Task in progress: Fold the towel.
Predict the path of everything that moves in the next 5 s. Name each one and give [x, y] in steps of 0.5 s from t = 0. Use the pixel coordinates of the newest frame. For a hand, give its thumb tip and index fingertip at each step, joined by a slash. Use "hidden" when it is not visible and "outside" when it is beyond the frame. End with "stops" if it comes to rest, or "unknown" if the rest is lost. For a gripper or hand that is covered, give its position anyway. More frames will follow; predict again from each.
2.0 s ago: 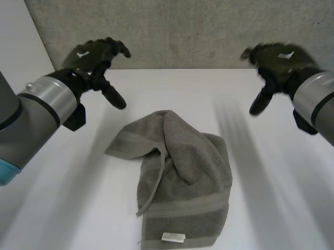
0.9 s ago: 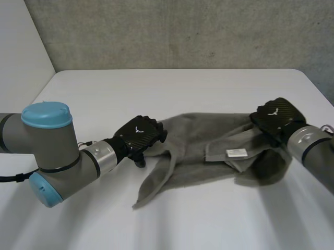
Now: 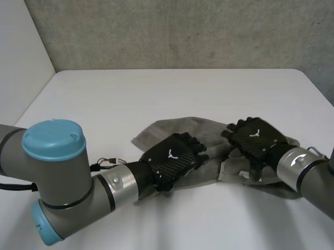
grey towel: [211, 158] [210, 158] [215, 159] [217, 160] [216, 160] [216, 160] [215, 160] [228, 153] [239, 133] [232, 70] [206, 111]
left robot hand: [169, 195]/[207, 158] [153, 180]/[178, 153] [149, 174]/[170, 151] [149, 177]/[169, 157] [154, 183]/[172, 166] [160, 189]/[175, 175] [167, 196]/[178, 185] [148, 155]/[157, 145] [129, 114]/[134, 104] outside [150, 137]/[161, 110]
right robot hand: [254, 179]/[223, 134] [248, 192]/[220, 154] [263, 160]/[249, 138] [265, 157]/[253, 138] [264, 158]/[252, 139] [264, 160]/[252, 141] [263, 161]/[251, 143] [270, 147]/[258, 131] [277, 133]/[266, 119] outside [223, 103]/[215, 91]

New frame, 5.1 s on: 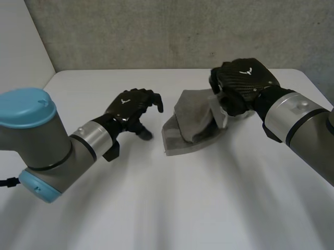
grey towel: [201, 119] [209, 112] [205, 128] [197, 107] [186, 93] [186, 136] [186, 153] [185, 152] [183, 151] [175, 153] [162, 154]
left robot hand: [150, 137]/[161, 110] [176, 136]/[181, 109] [177, 125]/[182, 102] [165, 72]/[170, 61] [158, 32]/[164, 18] [155, 87]/[162, 62] [160, 128]/[170, 99] [170, 159]/[185, 131] [175, 174]/[192, 149] [168, 156]/[182, 137] [159, 137]/[168, 121]
right robot hand: [223, 103]/[215, 91] [225, 63]/[218, 48] [217, 97]/[209, 84] [226, 60]/[215, 49] [247, 32]/[231, 17] [253, 98]/[236, 61] [253, 137]/[235, 91] [251, 158]/[232, 112] [246, 166]/[228, 122] [231, 153]/[215, 118] [210, 143]/[197, 117]

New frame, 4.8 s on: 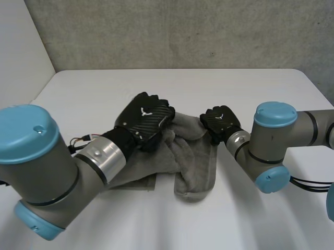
grey towel: [164, 154] [159, 155] [157, 142] [175, 103] [170, 128] [188, 126] [197, 128] [201, 128] [203, 126] [206, 124] [191, 115]
left robot hand: [159, 140]/[171, 121] [158, 134]/[162, 121] [149, 110]/[152, 96] [100, 59]/[106, 49] [119, 68]/[126, 63] [130, 56]/[137, 37] [159, 116]/[165, 94] [163, 122]/[168, 105] [160, 110]/[165, 98] [157, 99]/[161, 91] [140, 100]/[145, 91]
right robot hand: [216, 142]/[202, 120] [201, 143]/[189, 111] [207, 103]/[199, 90] [257, 93]/[248, 82] [236, 82]/[226, 68] [231, 71]/[220, 56] [237, 126]/[224, 106] [247, 126]/[235, 107] [256, 108]/[246, 92] [266, 91]/[258, 77] [250, 95]/[240, 80]

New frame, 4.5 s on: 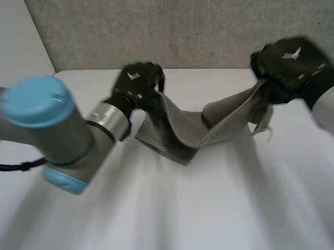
grey towel: [206, 124] [191, 115] [176, 107] [169, 108] [172, 116] [176, 112] [171, 114] [168, 115] [166, 110] [165, 92] [173, 94]
left robot hand: [157, 99]/[161, 91] [140, 100]/[145, 91] [124, 101]/[129, 91] [114, 119]/[122, 104] [111, 141]/[118, 121] [107, 133]/[111, 118] [91, 119]/[93, 107] [83, 115]/[85, 103] [79, 100]/[82, 88] [66, 41]/[71, 27] [85, 56]/[91, 43]
right robot hand: [266, 91]/[258, 77] [250, 95]/[240, 80] [233, 98]/[223, 84] [228, 119]/[216, 103] [234, 146]/[224, 128] [249, 132]/[243, 119] [248, 148]/[244, 128] [244, 158]/[242, 137] [251, 135]/[246, 126] [285, 41]/[277, 32] [267, 45]/[259, 31]

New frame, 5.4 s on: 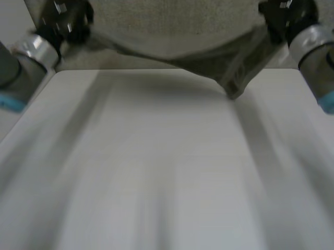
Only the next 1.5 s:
grey towel: [185, 52] [172, 108] [176, 118] [180, 127]
left robot hand: [85, 38]/[91, 25] [77, 105]/[83, 95] [86, 107]/[94, 87] [96, 108]/[105, 79]
right robot hand: [274, 39]/[266, 22] [277, 98]/[267, 85] [270, 104]/[260, 87] [264, 110]/[252, 89]

